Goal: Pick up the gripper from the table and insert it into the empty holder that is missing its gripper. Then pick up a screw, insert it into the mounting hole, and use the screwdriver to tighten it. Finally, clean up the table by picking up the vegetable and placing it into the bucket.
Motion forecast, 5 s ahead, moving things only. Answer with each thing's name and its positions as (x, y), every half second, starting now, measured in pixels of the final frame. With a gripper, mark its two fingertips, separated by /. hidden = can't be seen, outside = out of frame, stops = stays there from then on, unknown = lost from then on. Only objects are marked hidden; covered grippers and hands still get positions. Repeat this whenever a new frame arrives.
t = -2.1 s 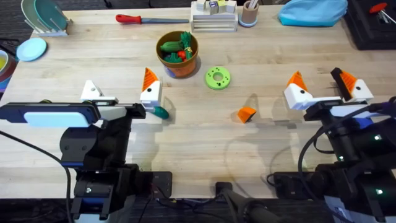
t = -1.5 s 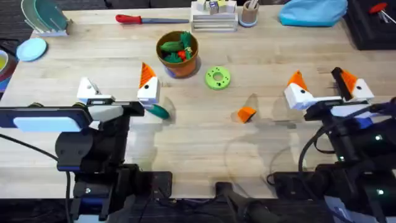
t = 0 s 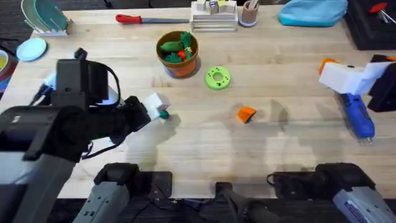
left gripper: (102, 93)/(158, 99) (99, 77)/(158, 90) (140, 50)/(200, 64) (145, 26)/(209, 55) (150, 3)/(218, 45) (155, 46)/(216, 89) (170, 84)/(217, 116) (172, 85)/(219, 119) stops
right gripper: (325, 61)/(373, 58) (326, 59)/(374, 56) (319, 77)/(365, 74) (315, 92)/(360, 91) (311, 107)/(356, 107) (311, 107)/(356, 107) (311, 107)/(356, 107) (312, 107)/(356, 107) (306, 108)/(349, 107) (280, 110)/(314, 107) (253, 113)/(279, 107)

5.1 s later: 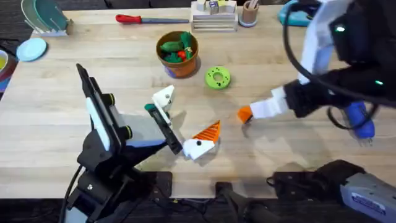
orange gripper finger with black pad: (247, 115) (247, 115) hidden (250, 97) (218, 81) (193, 94) (194, 99) (191, 95) (182, 97) (184, 99) (185, 101)
left gripper: (173, 85)/(220, 120) (173, 85)/(220, 120) (173, 85)/(220, 120) (173, 85)/(220, 120) (174, 85)/(220, 121) (178, 87)/(222, 127) (178, 88)/(223, 128) (177, 87)/(222, 126) (174, 87)/(220, 123) (185, 92)/(222, 126) (195, 97)/(223, 130)
right gripper: (247, 113)/(272, 107) (242, 114)/(260, 110) (246, 112)/(253, 108) (247, 100)/(254, 97) (213, 77)/(217, 84) (196, 89)/(200, 95) (196, 93)/(200, 100) (193, 89)/(198, 96) (178, 90)/(183, 99) (184, 84)/(193, 94) (191, 78)/(203, 90)

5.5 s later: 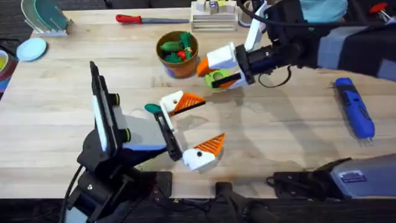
right gripper: (198, 72)/(212, 85) (208, 78)/(223, 80) (212, 86)/(224, 81) (215, 86)/(222, 82) (217, 85)/(220, 83) (217, 85)/(220, 82) (218, 78)/(221, 75) (217, 74)/(220, 71) (181, 98)/(184, 95) (173, 101)/(176, 98) (173, 102)/(176, 100)

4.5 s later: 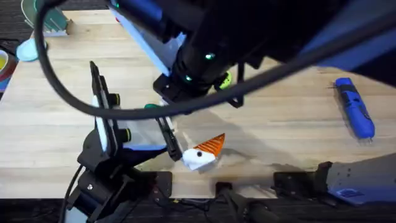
orange gripper finger with black pad: hidden (187, 103) (187, 103) (187, 103) (187, 103) (187, 103) (190, 108) (193, 111) (196, 114) stops
small black screw: hidden hidden hidden hidden (175, 102) (175, 102) (178, 107) (179, 111) (181, 116) stops
left gripper: (205, 102)/(225, 133) (205, 102)/(225, 133) (205, 101)/(225, 133) (205, 101)/(225, 133) (205, 100)/(225, 133) (205, 100)/(225, 133) (208, 106)/(220, 126) (210, 108)/(217, 119) (212, 110)/(213, 112) stops
right gripper: (173, 101)/(176, 98) (173, 102)/(176, 100) (169, 105)/(175, 99) (163, 108)/(173, 96) (201, 81)/(220, 59) (259, 116)/(284, 84) (274, 149)/(288, 109) (293, 109)/(317, 86) (311, 68)/(346, 64) (336, 69)/(367, 68) (340, 90)/(371, 89)

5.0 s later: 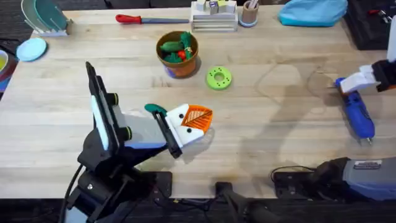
blue electric screwdriver: (356, 109) (356, 109) (356, 109) (355, 108) (352, 98) (349, 69) (318, 34) (230, 47) (204, 50) (177, 52) (172, 55)
right gripper: (340, 90)/(371, 89) (329, 96)/(362, 94) (333, 96)/(357, 94) (337, 94)/(353, 93) (339, 83)/(356, 82) (341, 49)/(358, 49) (324, 0)/(342, 5) (222, 25)/(247, 5) (190, 38)/(212, 13) (158, 51)/(177, 20) (153, 57)/(171, 25)

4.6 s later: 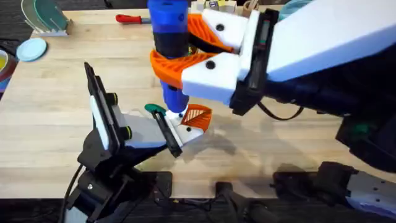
orange gripper finger with black pad: (195, 113) (195, 113) (195, 113) (195, 113) (195, 113) (195, 113) (195, 113) (195, 113) (195, 113) (174, 102) (146, 93)
small black screw: (181, 115) hidden hidden hidden (181, 115) (181, 115) (181, 115) (181, 115) (181, 115) (159, 104) (142, 95)
blue electric screwdriver: (172, 53) (173, 55) (172, 57) (170, 57) (200, 29) (257, 28) (274, 57) (277, 77) stops
left gripper: (210, 109)/(212, 111) (210, 109)/(212, 111) (210, 109)/(212, 111) (210, 109)/(212, 111) (210, 109)/(212, 111) (210, 109)/(212, 111) (210, 109)/(212, 111) (210, 109)/(212, 111) (210, 109)/(212, 111) (189, 96)/(206, 107) (159, 85)/(193, 100)
right gripper: (152, 54)/(170, 22) (153, 58)/(171, 26) (152, 58)/(170, 28) (151, 59)/(169, 28) (186, 14)/(205, 6) (242, 23)/(257, 14) (259, 60)/(266, 48) (261, 85)/(264, 70) (257, 87)/(263, 66) (252, 72)/(270, 55) (248, 60)/(275, 46)

